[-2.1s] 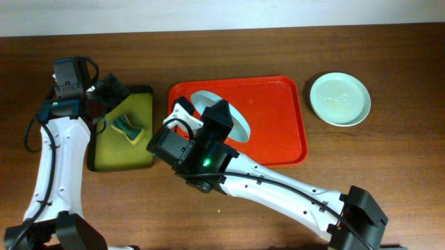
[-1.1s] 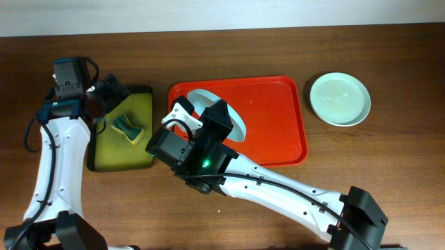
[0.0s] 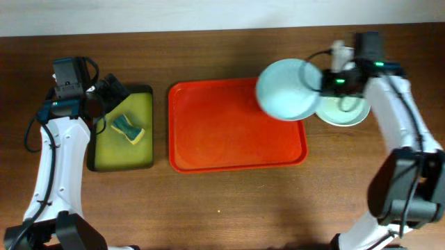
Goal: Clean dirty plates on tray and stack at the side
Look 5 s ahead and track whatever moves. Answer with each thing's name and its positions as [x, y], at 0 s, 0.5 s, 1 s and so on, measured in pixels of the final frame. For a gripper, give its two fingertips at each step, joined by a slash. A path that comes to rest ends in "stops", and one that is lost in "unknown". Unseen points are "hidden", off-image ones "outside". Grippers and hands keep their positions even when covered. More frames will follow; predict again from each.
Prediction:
light blue plate: [289, 90] [347, 101] [335, 90] [326, 81] stops
pale green plate: [340, 99] [340, 99] [333, 90] [327, 83] stops
robot's right gripper: [317, 87]/[317, 87] [367, 107]/[386, 123] [328, 92]/[360, 105] [318, 131]/[350, 145] [314, 142]/[346, 156] [317, 154]/[347, 168] [335, 150]/[363, 163] [325, 147]/[358, 153] [320, 150]/[358, 150] stops

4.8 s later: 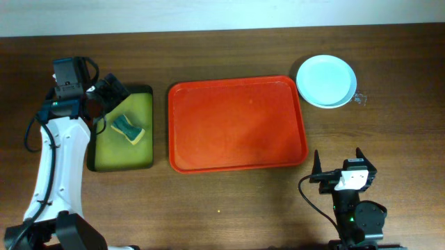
robot's left gripper: [94, 112]/[121, 89] [94, 112]/[121, 89] [90, 126]/[118, 102] [92, 157]/[129, 144] [105, 168]/[141, 161] [112, 155]/[152, 157] [97, 163]/[135, 155] stops

